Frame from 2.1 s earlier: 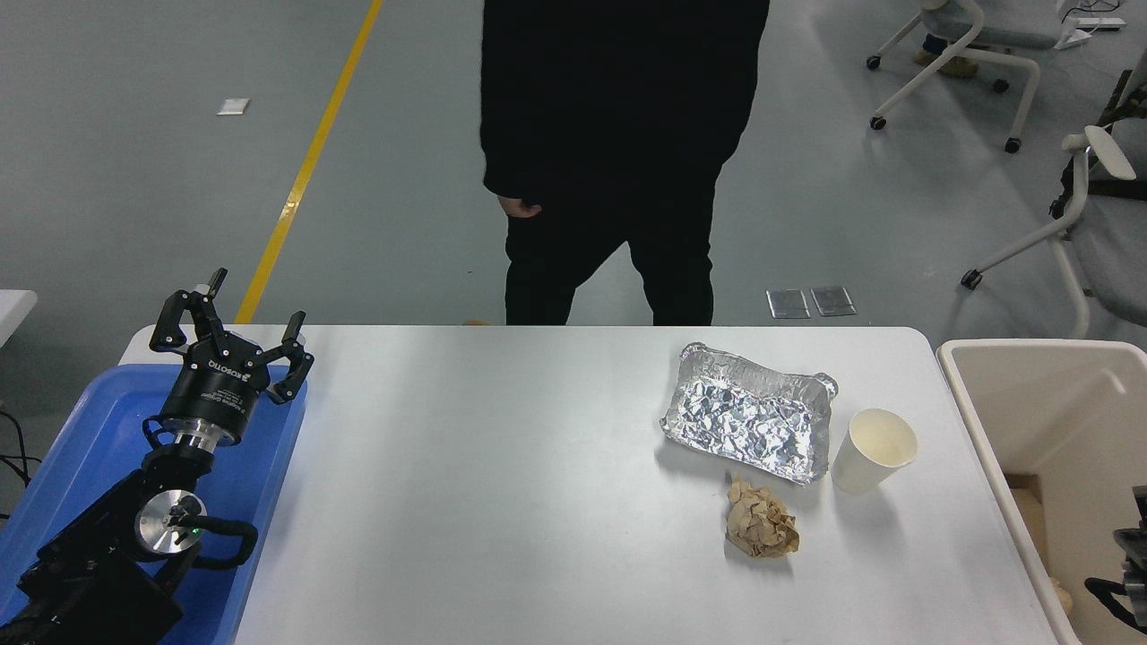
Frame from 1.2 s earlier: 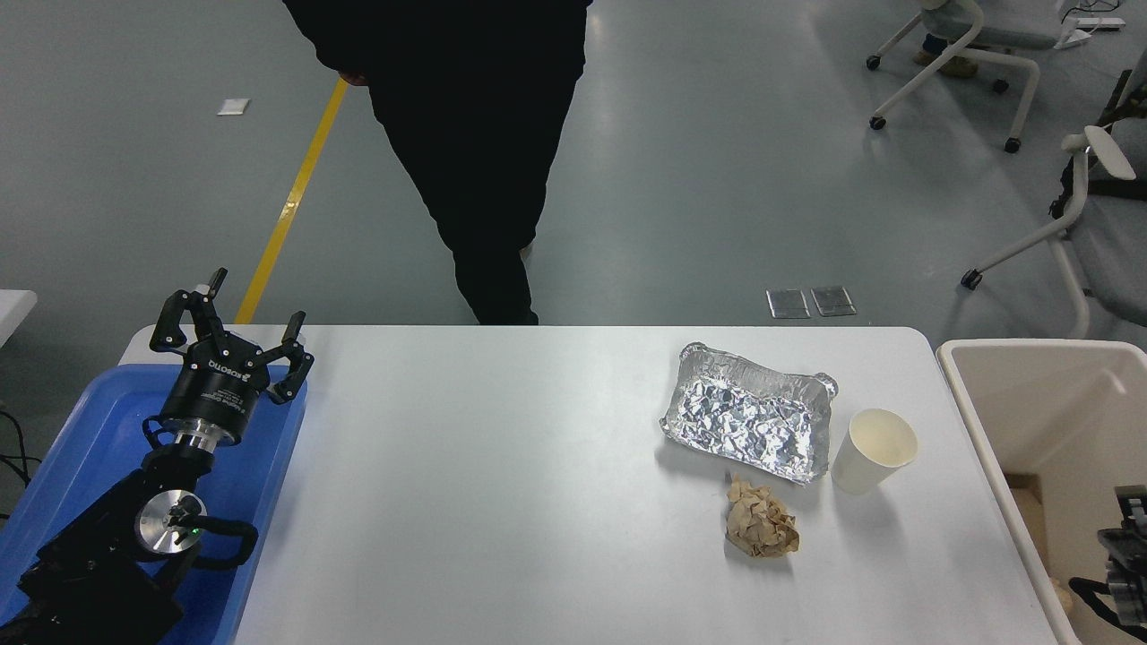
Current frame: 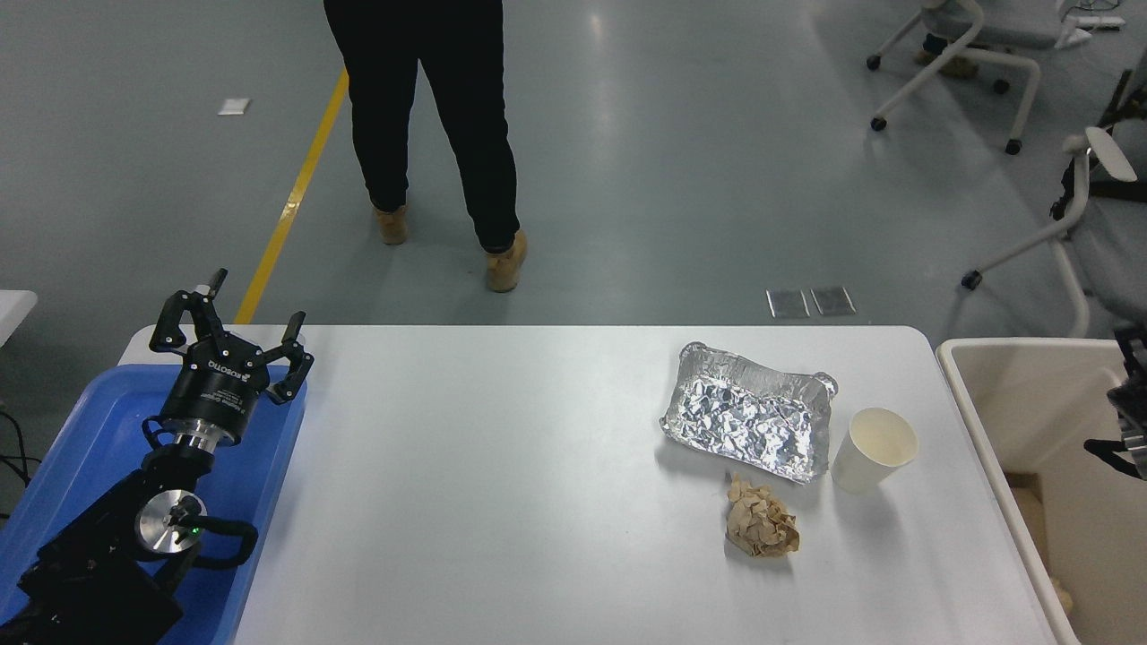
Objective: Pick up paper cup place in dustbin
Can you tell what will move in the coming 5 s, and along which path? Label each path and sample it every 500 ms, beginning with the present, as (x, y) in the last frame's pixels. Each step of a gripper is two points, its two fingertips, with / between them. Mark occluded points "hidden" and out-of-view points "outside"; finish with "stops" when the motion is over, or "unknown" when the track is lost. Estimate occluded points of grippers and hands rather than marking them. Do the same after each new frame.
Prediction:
white paper cup: (875, 450) (875, 450) (875, 450) (875, 450) (875, 450) (875, 450) (875, 450) (875, 449) (878, 443) (893, 386) (917, 250)
robot's right gripper: (1132, 334)/outside (1003, 190)/(1066, 241) (899, 207)/(974, 251) (878, 270)/(968, 313) (877, 287)/(976, 325) (917, 359)/(1009, 384) (900, 411)/(981, 436) (904, 443)/(974, 466) (920, 458)/(920, 458) (927, 400)/(927, 400) (956, 261)/(956, 261)

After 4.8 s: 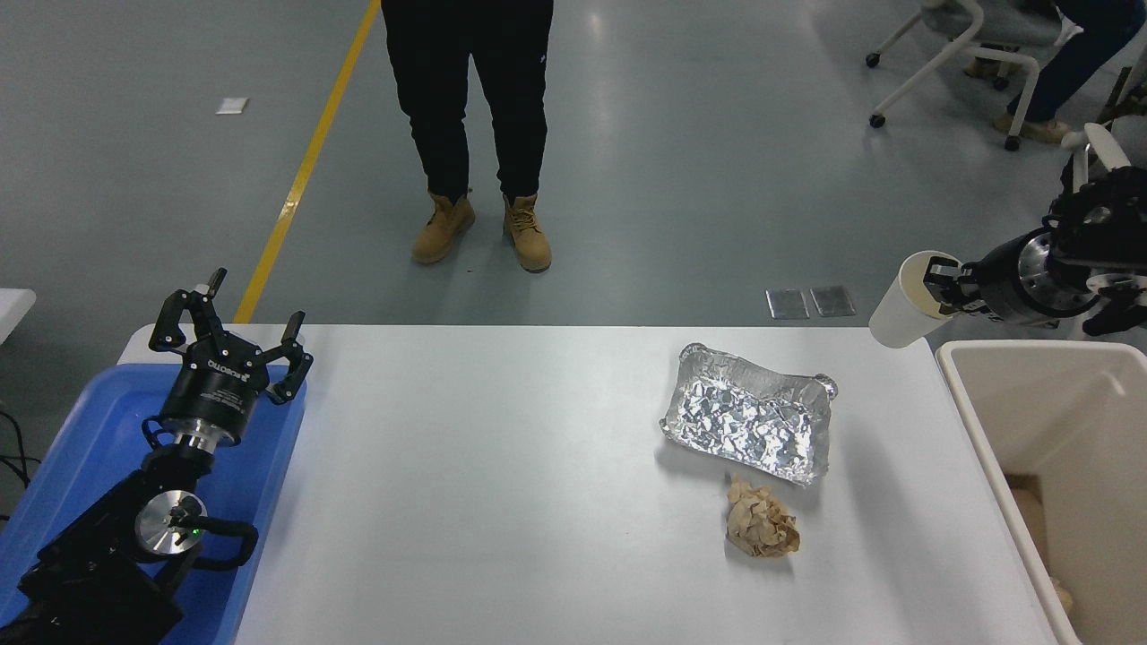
white paper cup: (914, 299) (921, 166) (946, 118) (1095, 167) (1116, 300) (1117, 409) (1104, 450) hidden hidden hidden hidden
robot's right gripper: (948, 327)/(948, 327) (969, 157)/(969, 157) (995, 125)/(995, 125) (1144, 177)/(1144, 177) outside outside (1119, 454)/outside (1116, 445)/outside (1099, 370)/outside (1037, 340)/(1090, 397) (955, 286)/(1018, 331)

